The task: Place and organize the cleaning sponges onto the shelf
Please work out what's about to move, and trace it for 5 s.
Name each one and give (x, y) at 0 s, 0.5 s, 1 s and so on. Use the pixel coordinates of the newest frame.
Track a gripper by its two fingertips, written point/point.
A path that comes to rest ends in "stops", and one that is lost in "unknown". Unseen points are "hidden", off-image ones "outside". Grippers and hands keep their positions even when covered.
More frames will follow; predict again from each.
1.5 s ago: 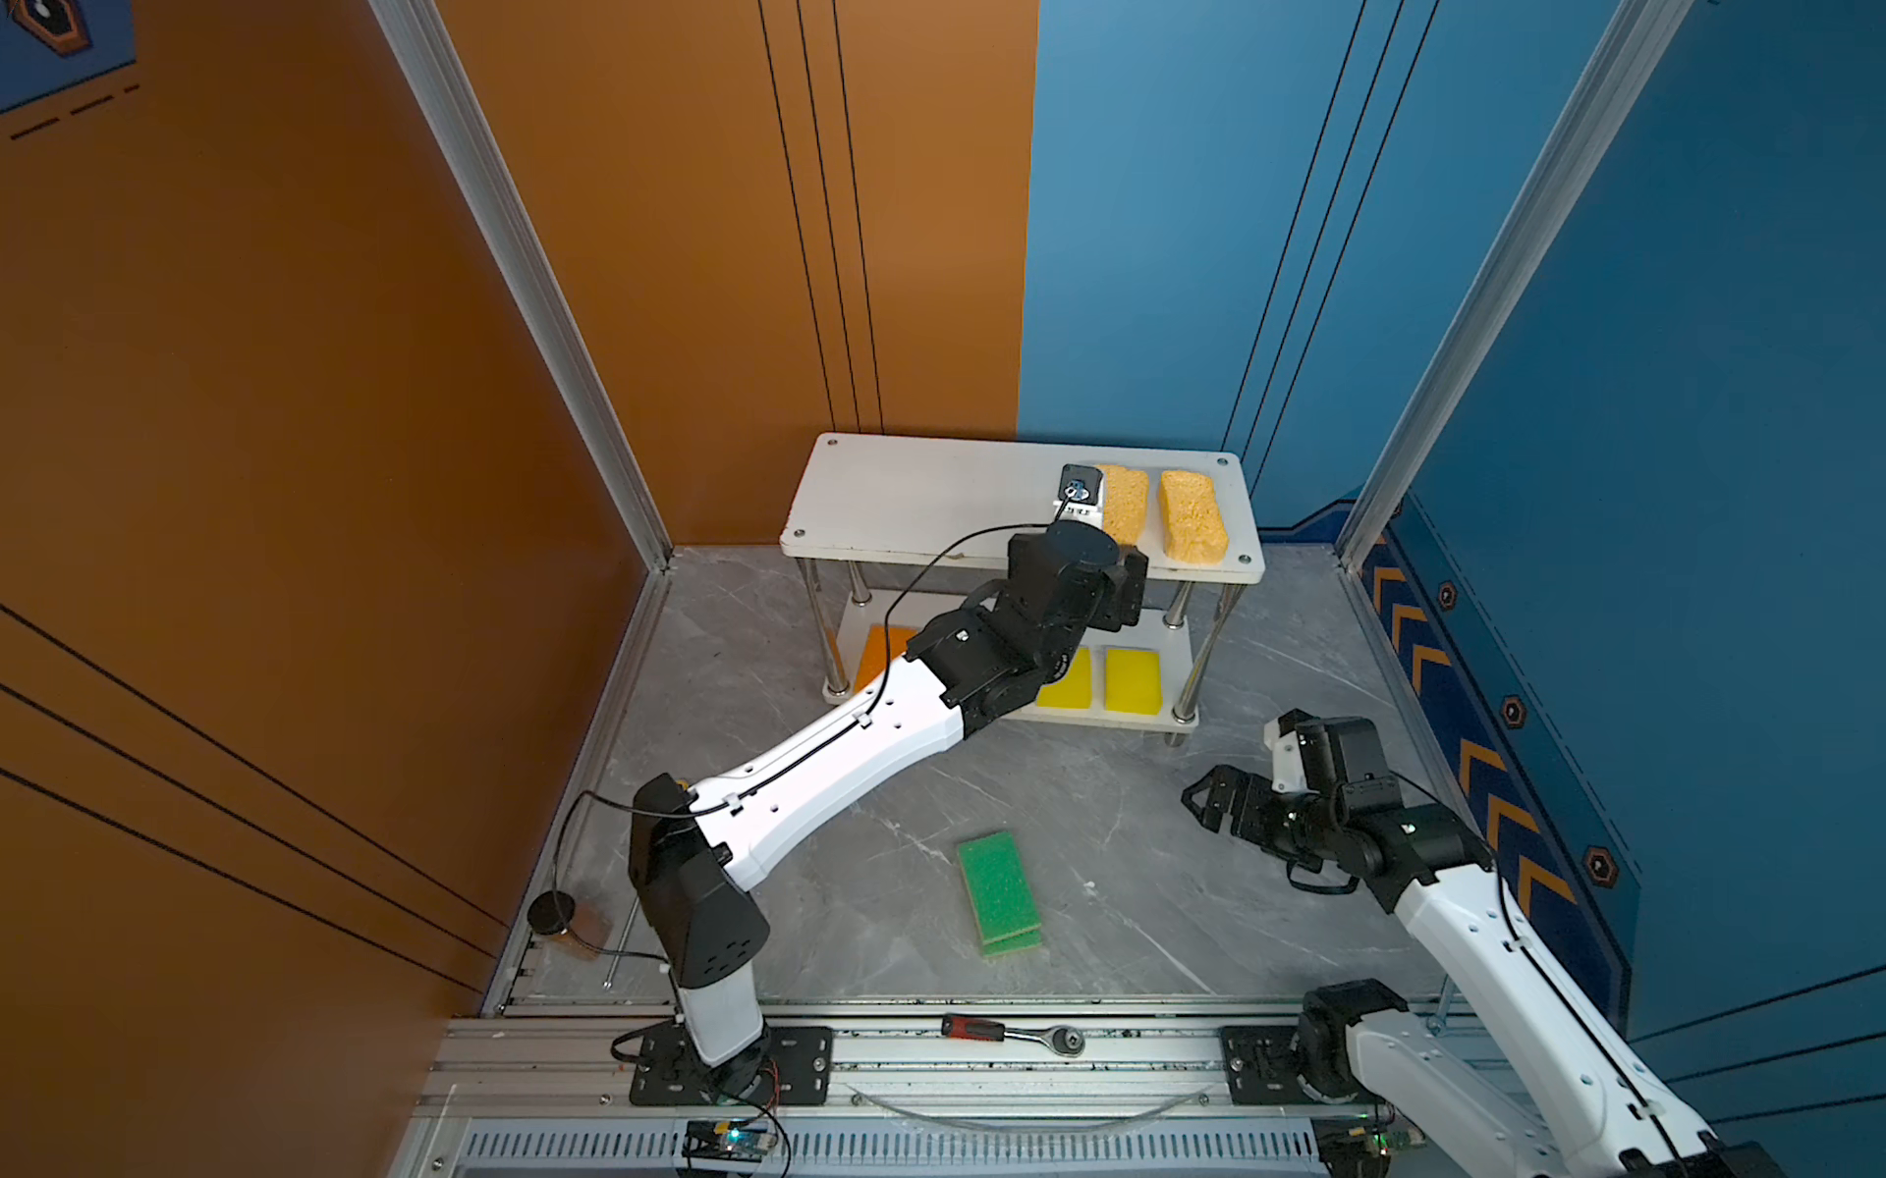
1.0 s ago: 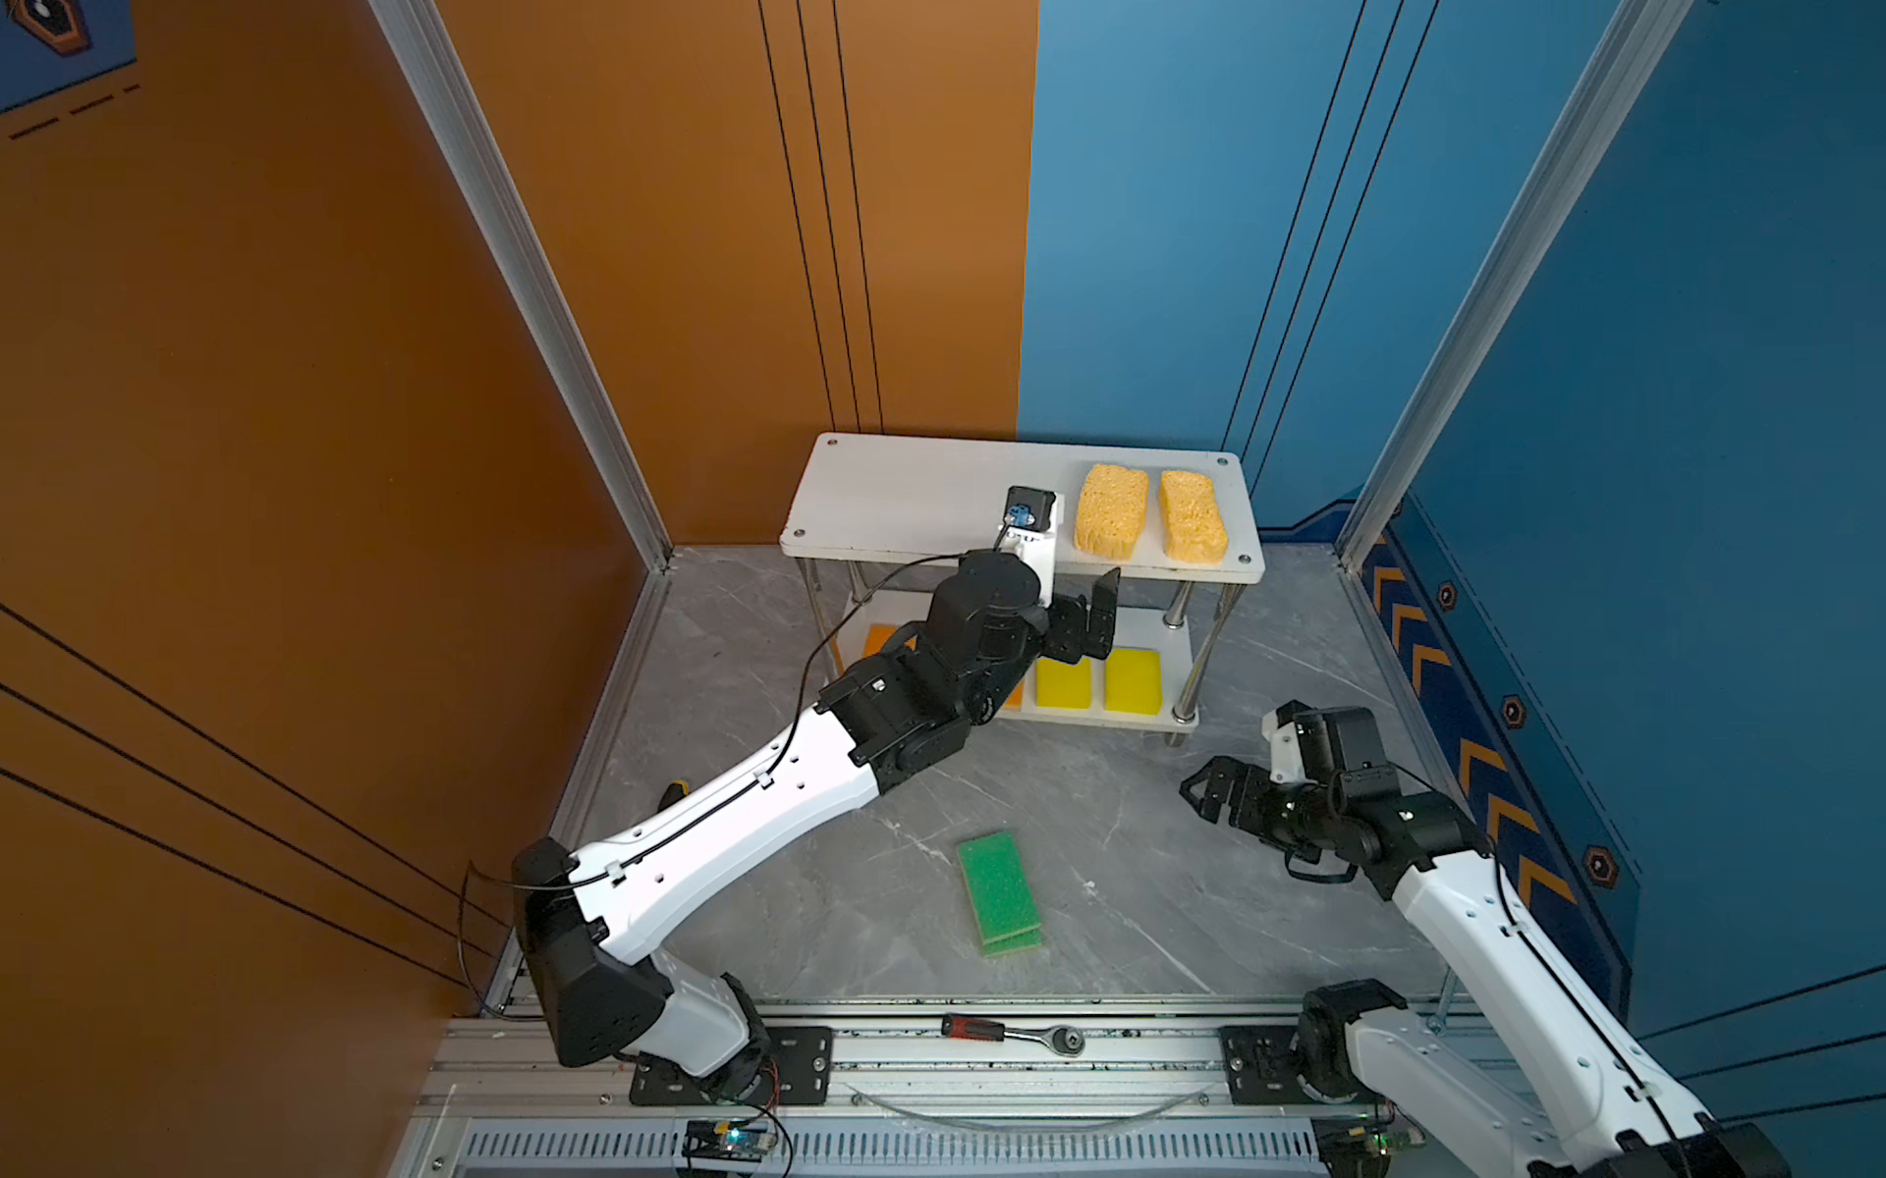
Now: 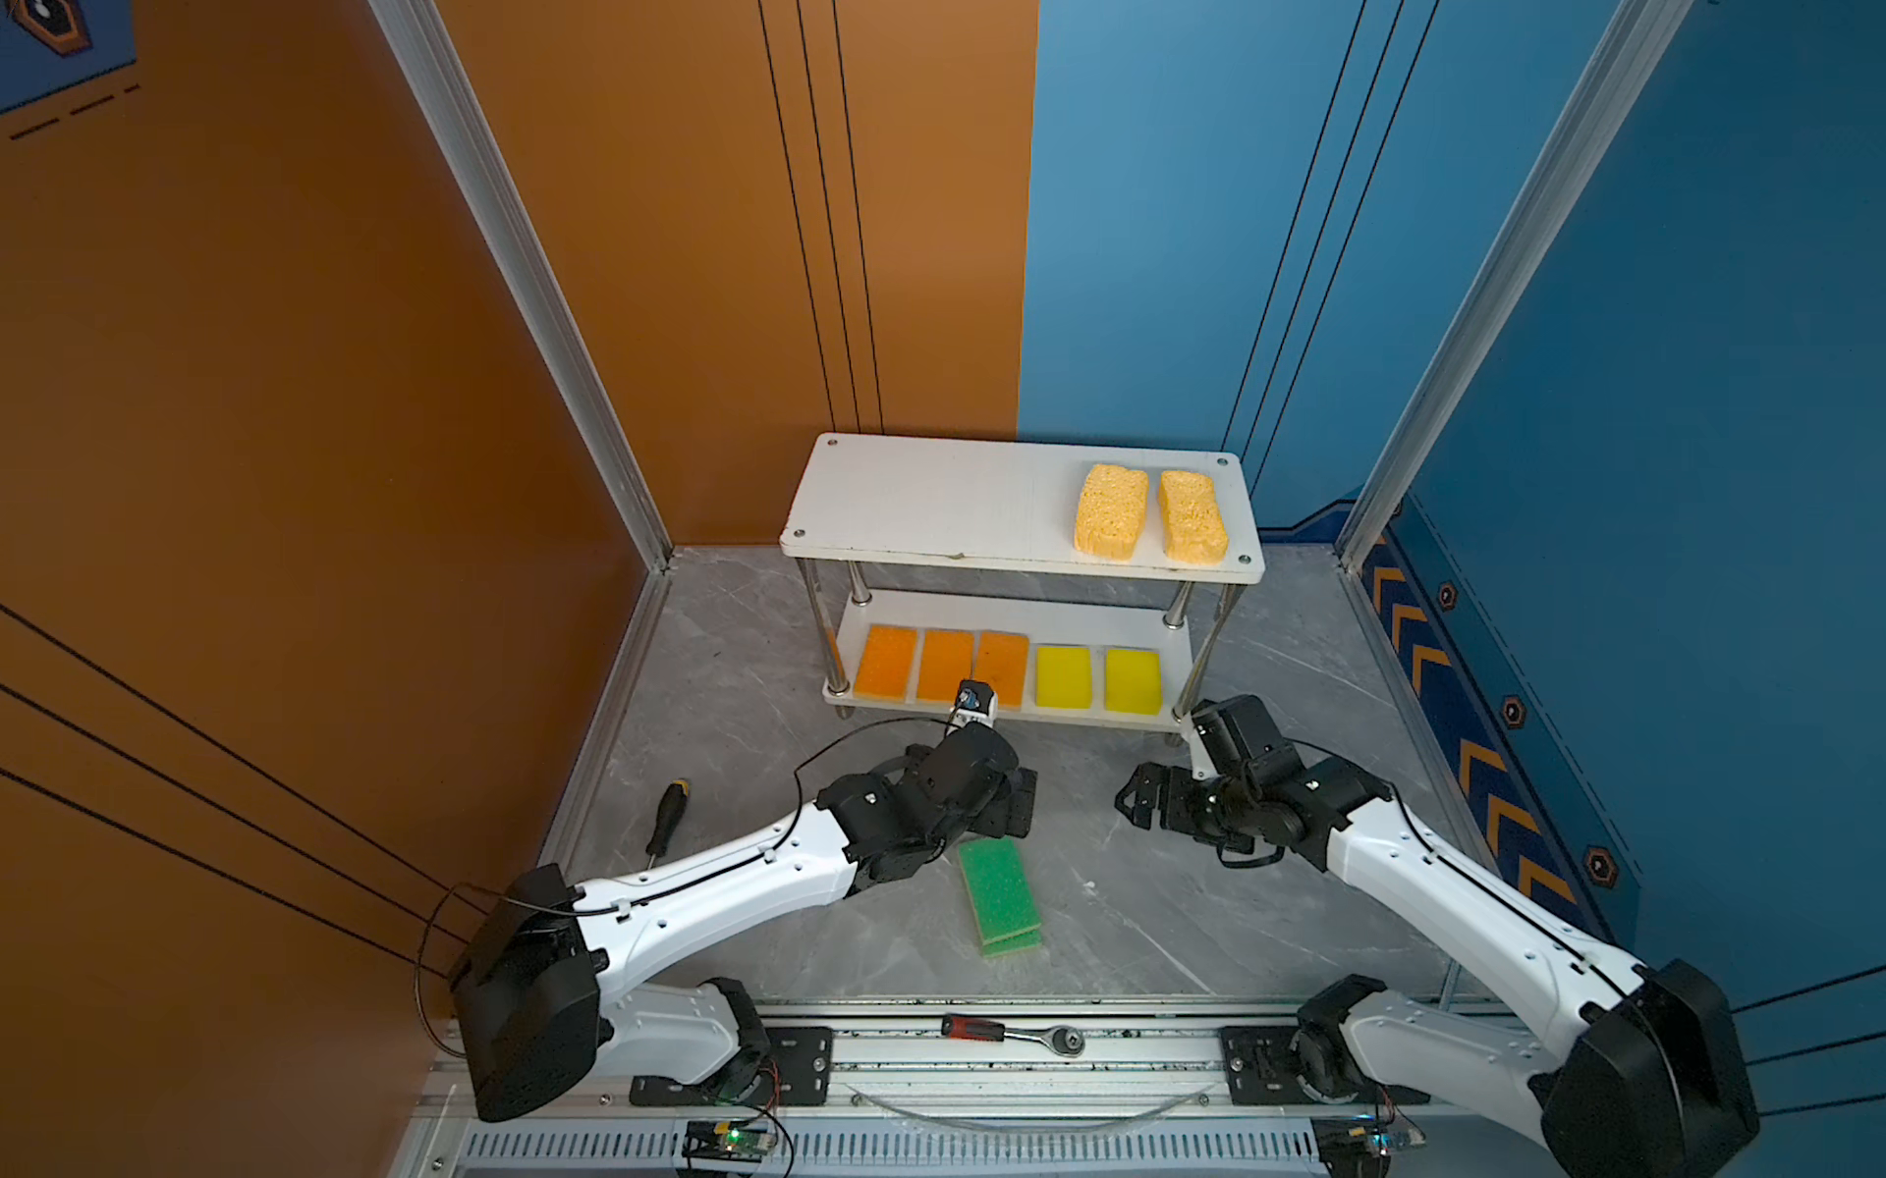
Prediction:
green and yellow sponge: (996, 886) (996, 886) (996, 886) (996, 886) (996, 886) (996, 886) (1001, 876) (1008, 841) (1011, 822) hidden hidden
green and yellow sponge: (999, 898) (999, 898) (999, 898) (999, 898) (999, 898) (999, 898) (1001, 888) (1005, 851) (1008, 830) hidden hidden
robot's left gripper: (954, 762)/(1030, 780) (953, 827)/(1027, 846) (968, 855)/(1043, 876) (958, 869)/(1035, 890) (958, 878)/(1035, 896) (962, 880)/(1035, 893) (971, 872)/(1029, 880) (978, 831)/(1031, 837) (969, 809)/(1035, 822) (966, 815)/(1040, 828) (964, 833)/(1038, 844)

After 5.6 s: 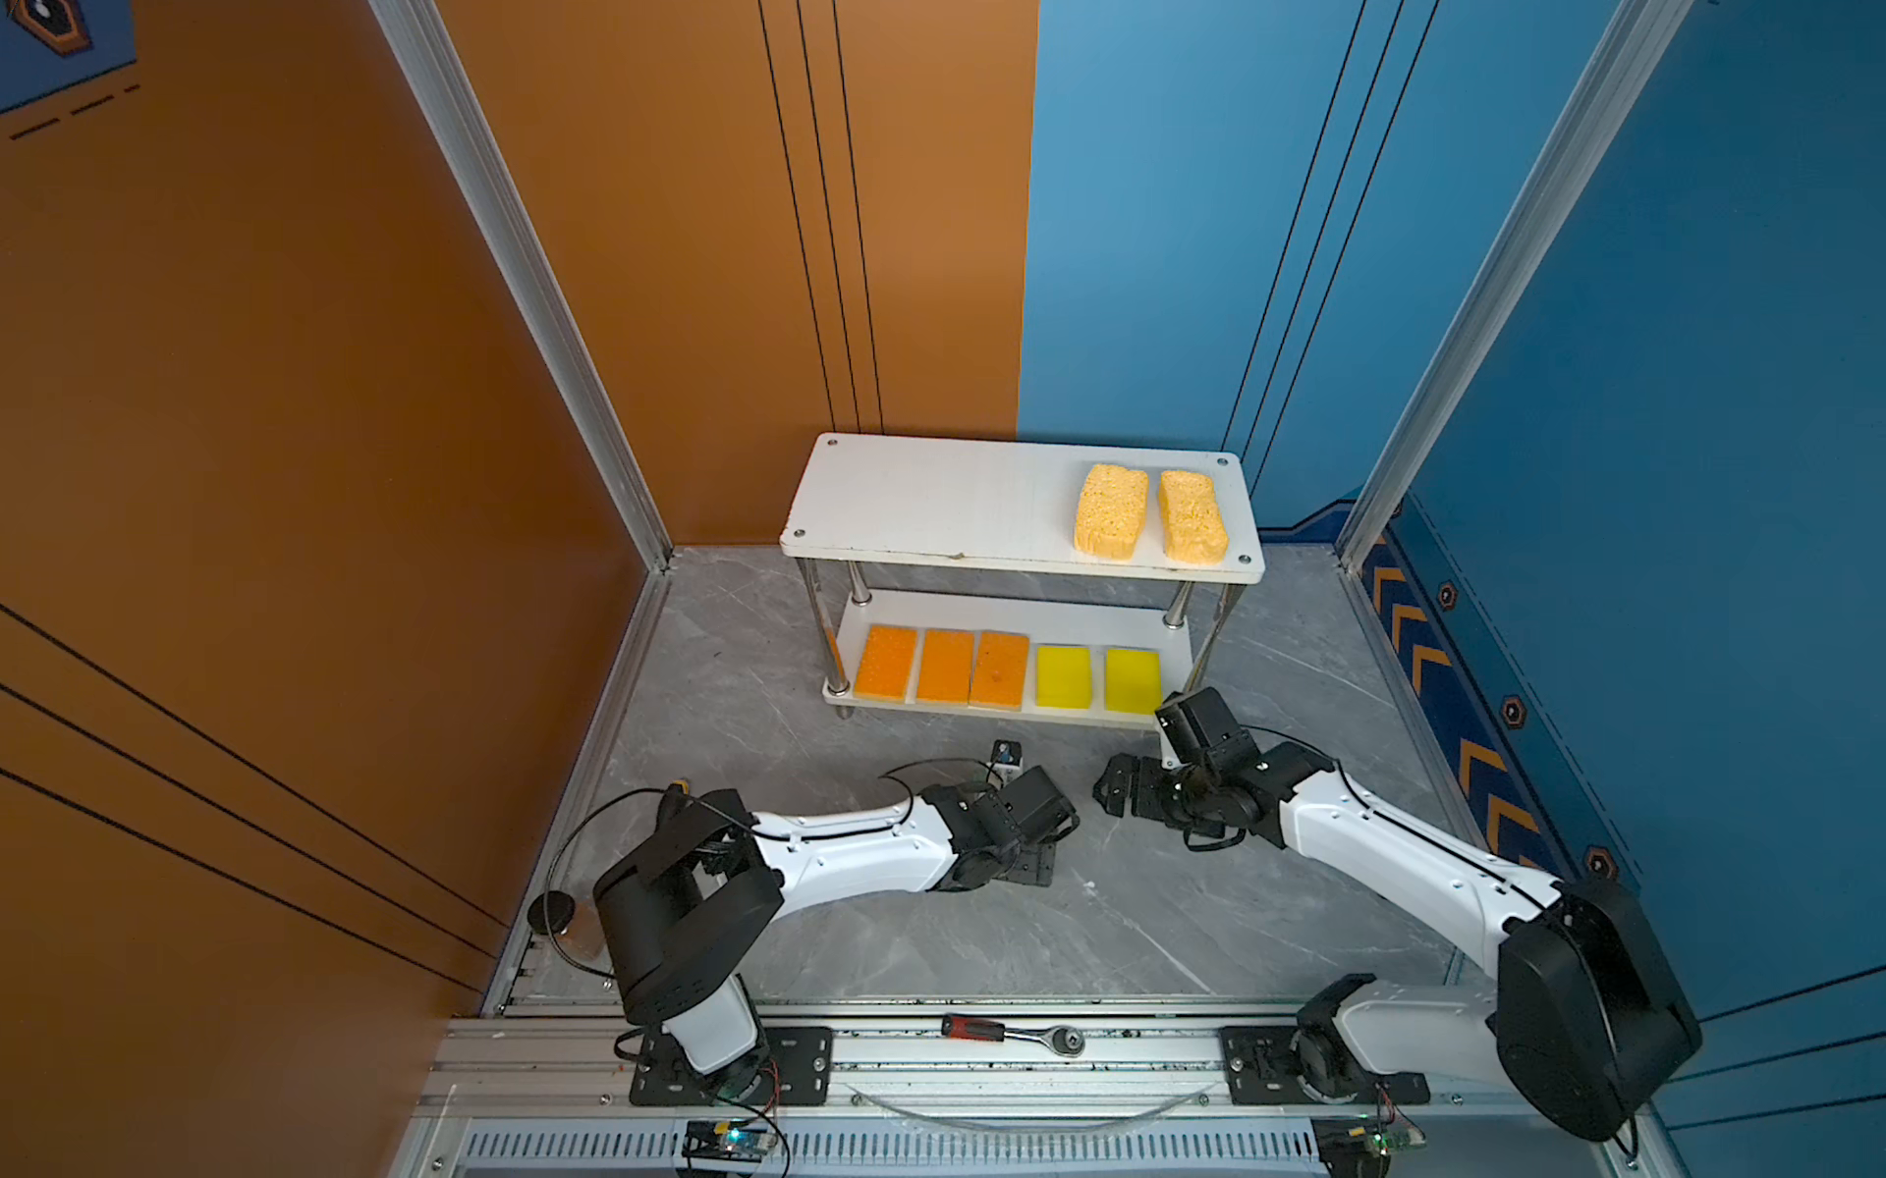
green and yellow sponge: hidden hidden hidden hidden (1017, 742) (1013, 672) (1009, 598) (1015, 524) (1024, 486) stops
robot's left gripper: (975, 840)/(1041, 851) (984, 843)/(1036, 852) (983, 842)/(1031, 852) (988, 832)/(1034, 846) (983, 775)/(1032, 791) (974, 707)/(1026, 724) (965, 645)/(1021, 665) (969, 562)/(1028, 582) (979, 514)/(1035, 530) stops
robot's right gripper: (1099, 792)/(1167, 808) (1099, 792)/(1167, 808) (1099, 792)/(1167, 808) (1099, 793)/(1167, 809) (1091, 793)/(1159, 809) (1072, 794)/(1135, 808) (1065, 788)/(1125, 802) (1064, 776)/(1118, 788) (1067, 784)/(1122, 798) stops

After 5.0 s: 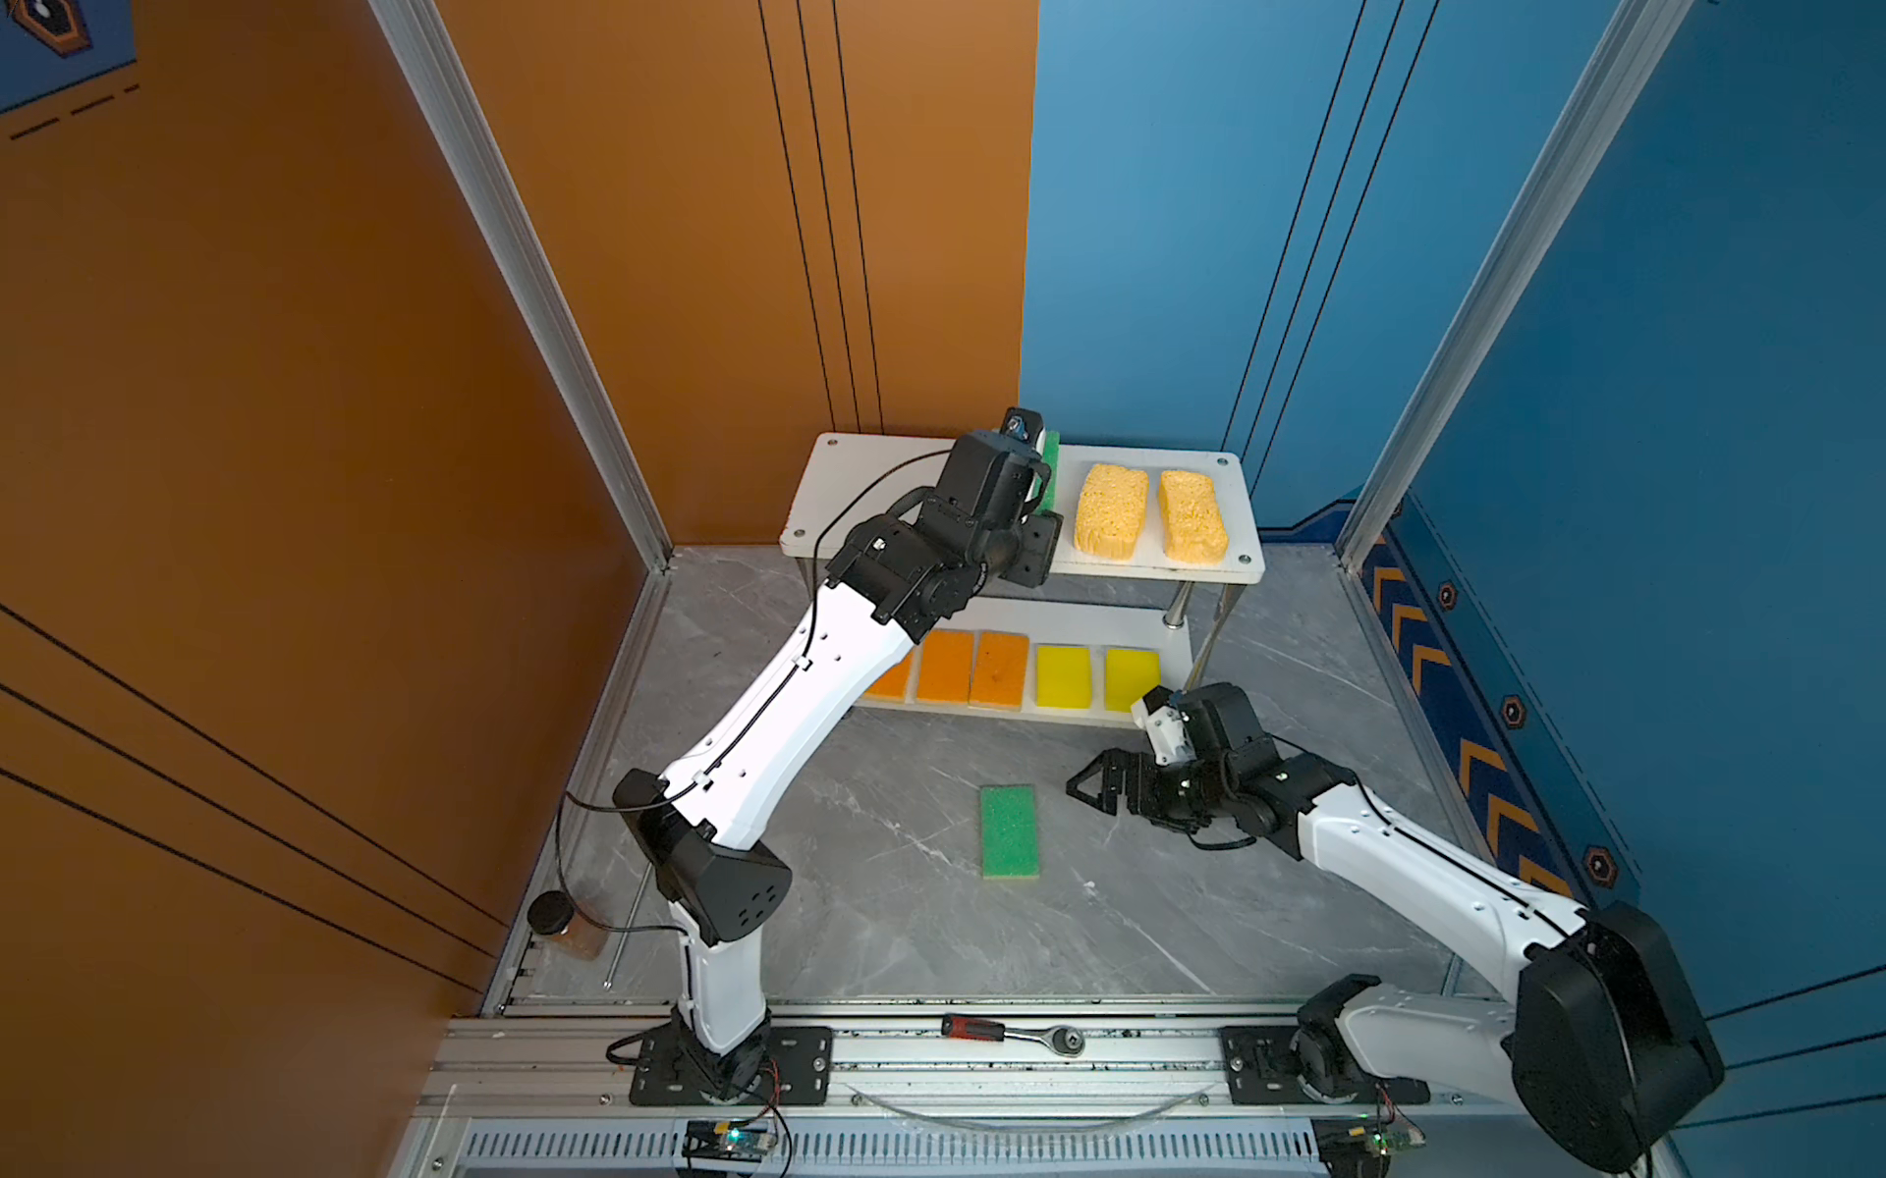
robot's left gripper: (993, 512)/(1046, 528) (991, 515)/(1046, 531) (988, 515)/(1047, 531) (984, 516)/(1050, 533) (977, 512)/(1049, 530) (946, 512)/(1036, 536) (912, 665)/(996, 687) (919, 799)/(995, 807) (937, 822)/(1012, 824) (908, 844)/(983, 840) (892, 845)/(966, 838)
robot's right gripper: (1072, 788)/(1126, 804) (1072, 792)/(1127, 808) (1074, 796)/(1129, 812) (1075, 795)/(1131, 811) (1076, 794)/(1131, 810) (1077, 793)/(1132, 810) (1083, 781)/(1138, 799) (1099, 768)/(1156, 790) (1097, 798)/(1165, 814) (1058, 844)/(1132, 835) (1012, 866)/(1084, 842)

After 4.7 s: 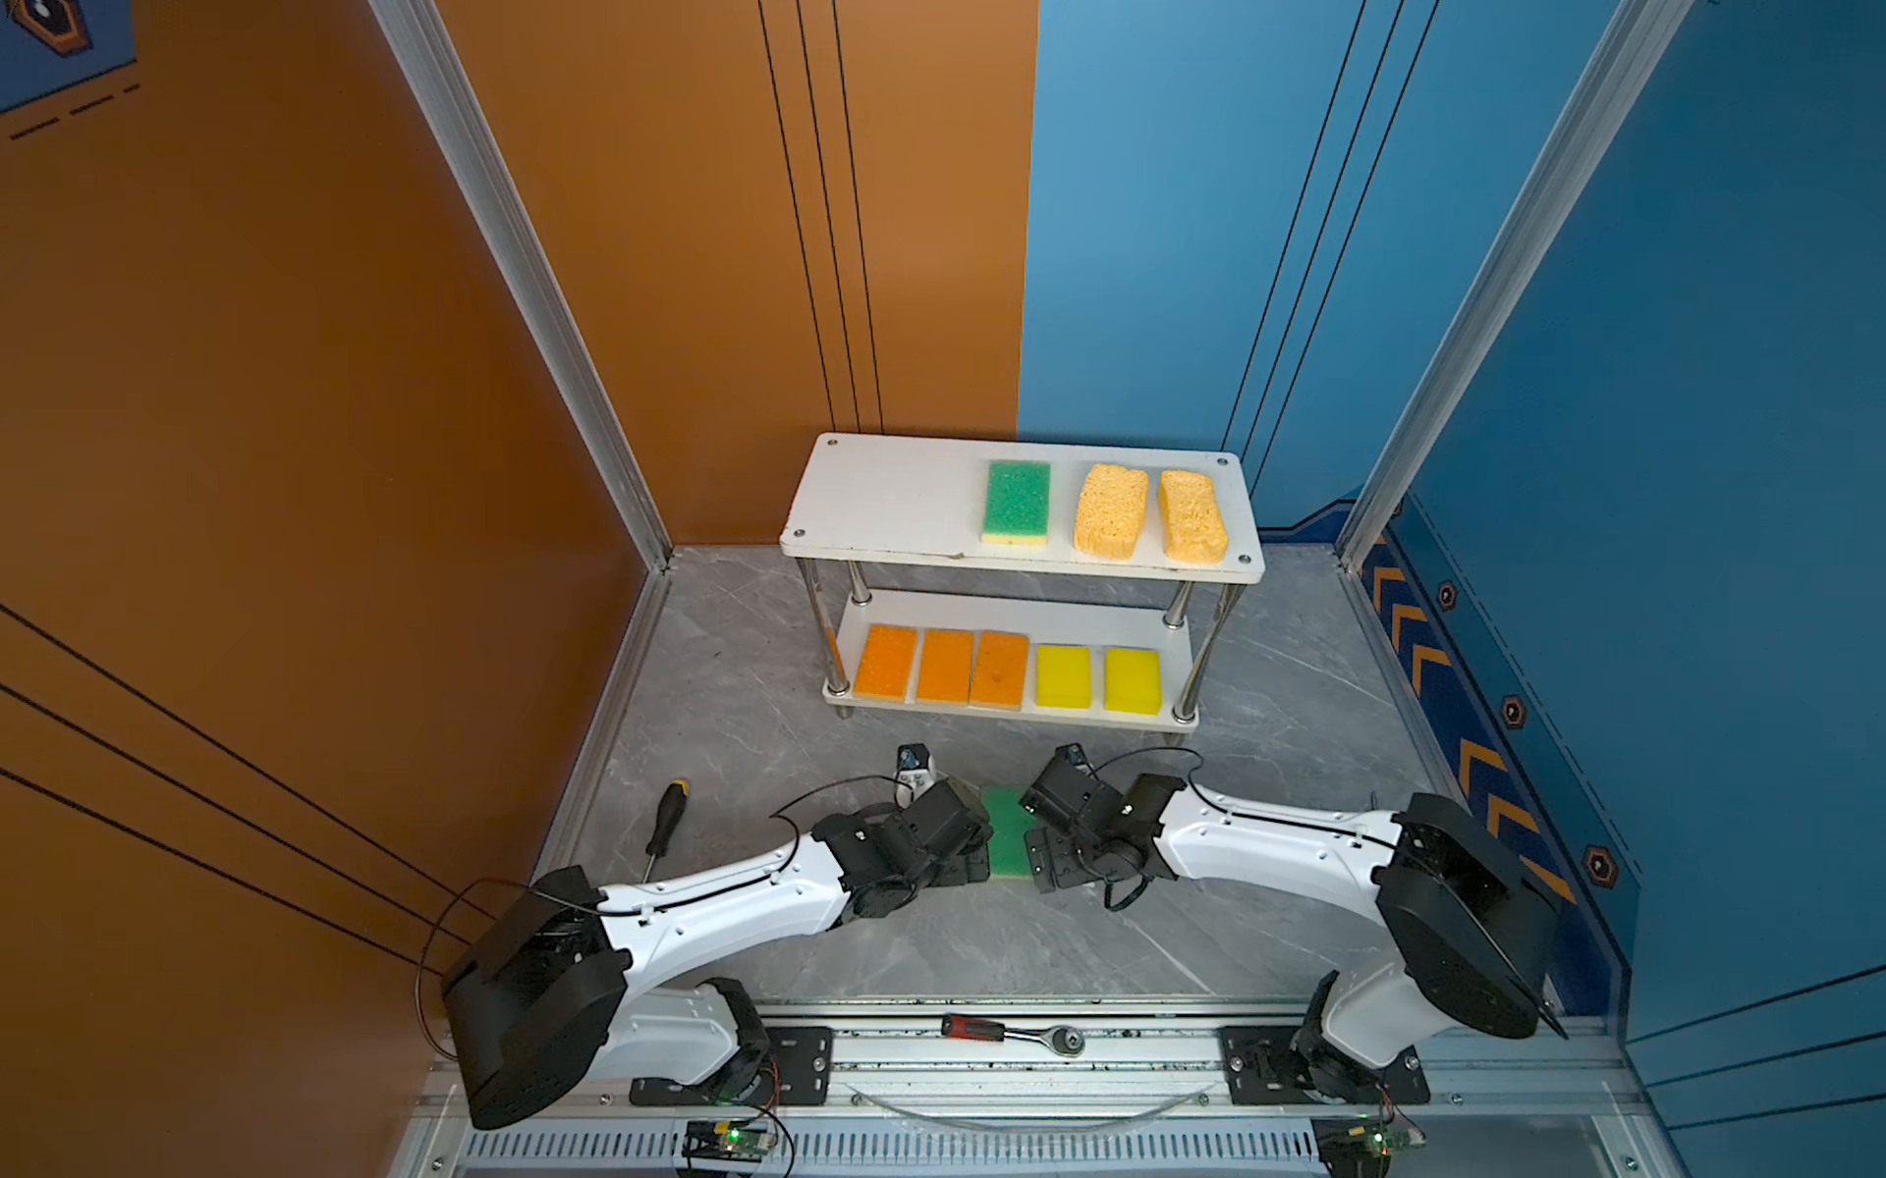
green and yellow sponge: (1008, 830) (1005, 830) (1017, 822) (1023, 822) (1025, 822) (1028, 828) (1028, 828) (1028, 822) (1022, 806) (997, 760) (941, 662)
robot's left gripper: (903, 844)/(977, 839) (892, 844)/(966, 842) (930, 814)/(997, 846) (969, 792)/(1021, 844) (974, 804)/(1021, 858) (976, 821)/(1022, 876) (982, 823)/(1020, 867) (987, 821)/(1019, 856) (979, 815)/(1011, 844) (959, 779)/(995, 808) (879, 675)/(933, 701)
robot's right gripper: (1042, 861)/(1116, 844) (1005, 863)/(1076, 837) (1052, 832)/(1125, 819) (1091, 815)/(1163, 816) stops

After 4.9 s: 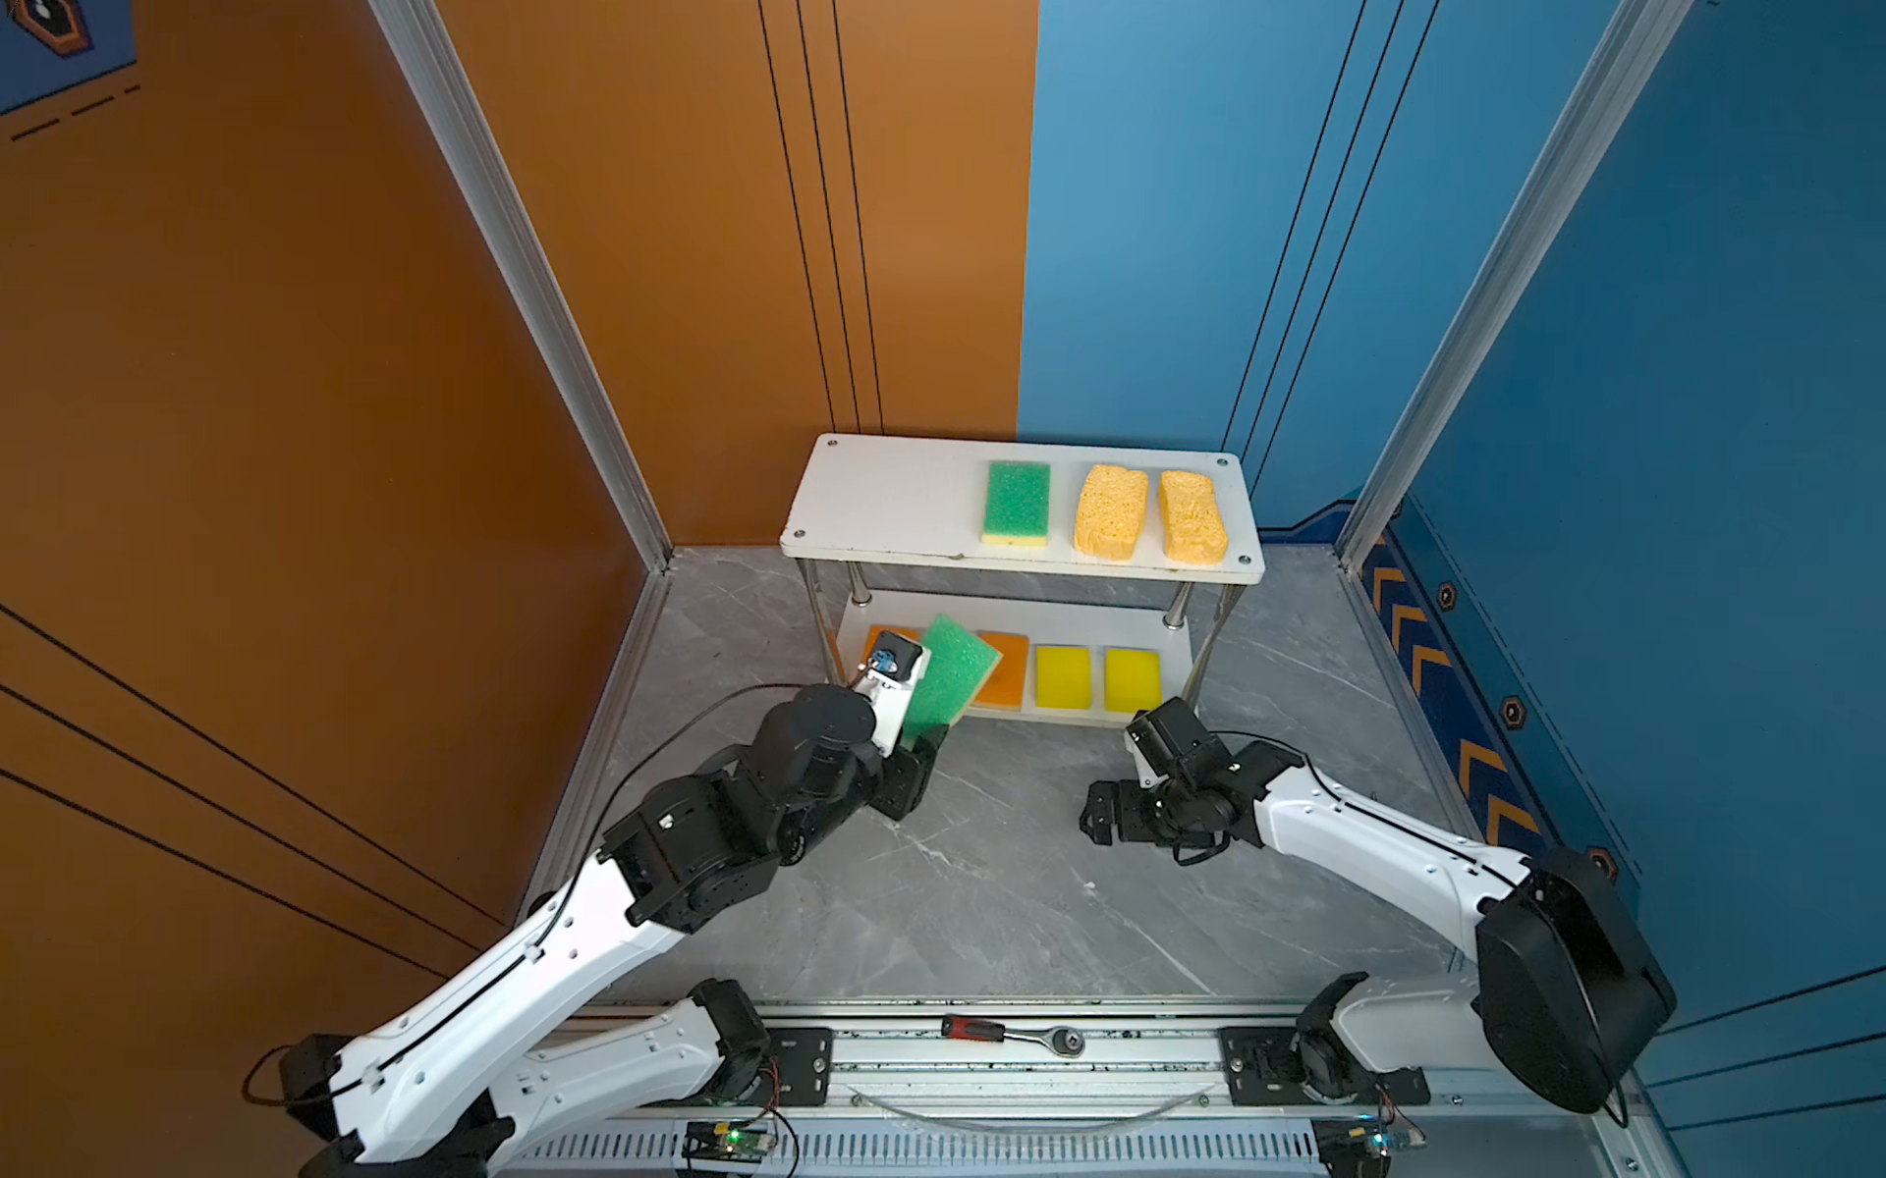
green and yellow sponge: (943, 680) (931, 587) (918, 495) (912, 442) (915, 451) (918, 459) (919, 462) (922, 465) (927, 482) stops
robot's left gripper: (897, 703)/(946, 731) (850, 522)/(911, 534) (865, 476)/(920, 478) (873, 484)/(924, 482) (880, 502)/(931, 500) (885, 507)/(935, 505) stops

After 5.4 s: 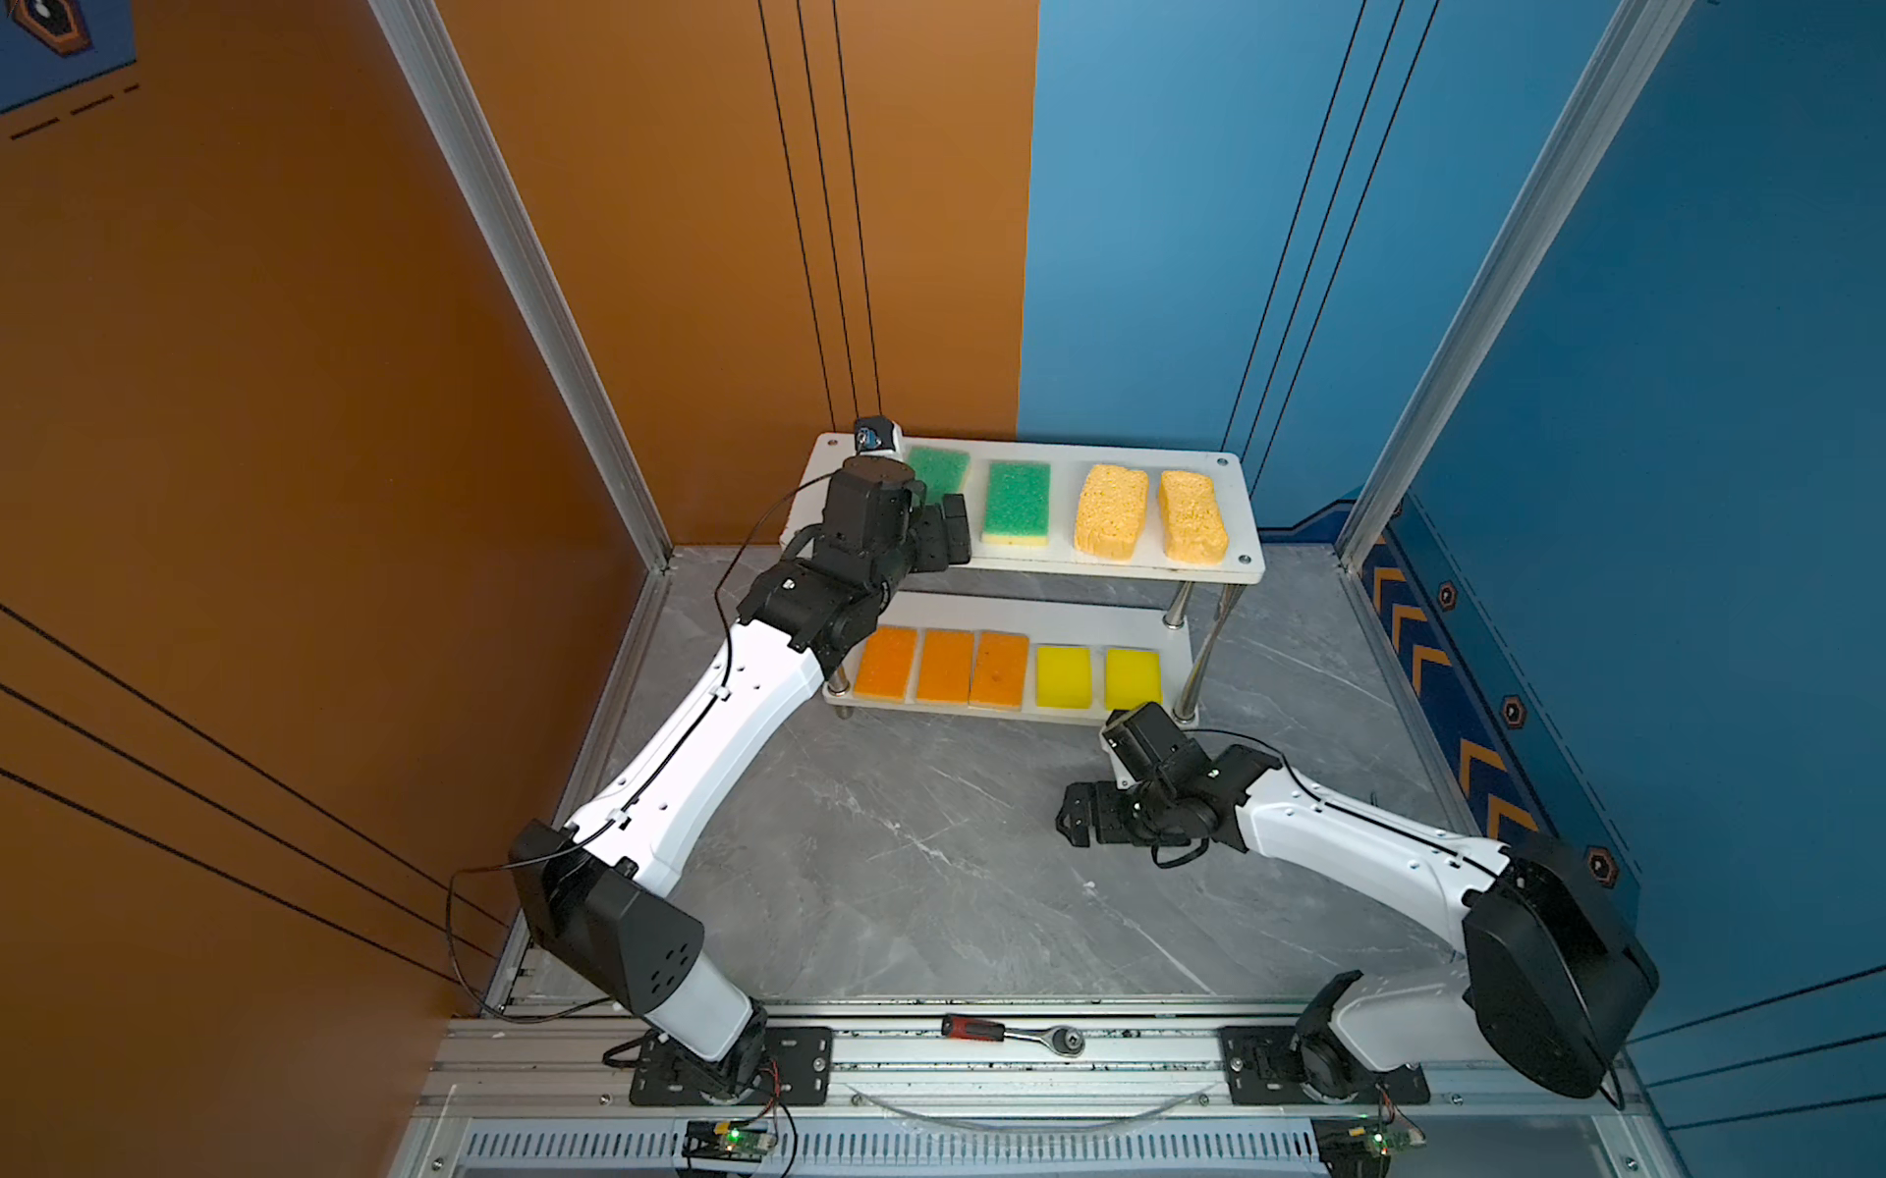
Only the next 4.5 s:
robot's left gripper: (876, 511)/(957, 504) (863, 522)/(947, 515) (812, 579)/(901, 585) (752, 649)/(842, 658) (735, 674)/(817, 674) (725, 695)/(804, 691) (734, 714)/(809, 710) (730, 723)/(802, 719) (744, 721)/(813, 719) (742, 708)/(811, 706)
robot's right gripper: (1062, 824)/(1131, 824) (1071, 813)/(1140, 815) (1133, 755)/(1203, 758) (1215, 716)/(1284, 729) (1220, 717)/(1287, 732) (1226, 723)/(1295, 737) (1233, 696)/(1303, 709) stops

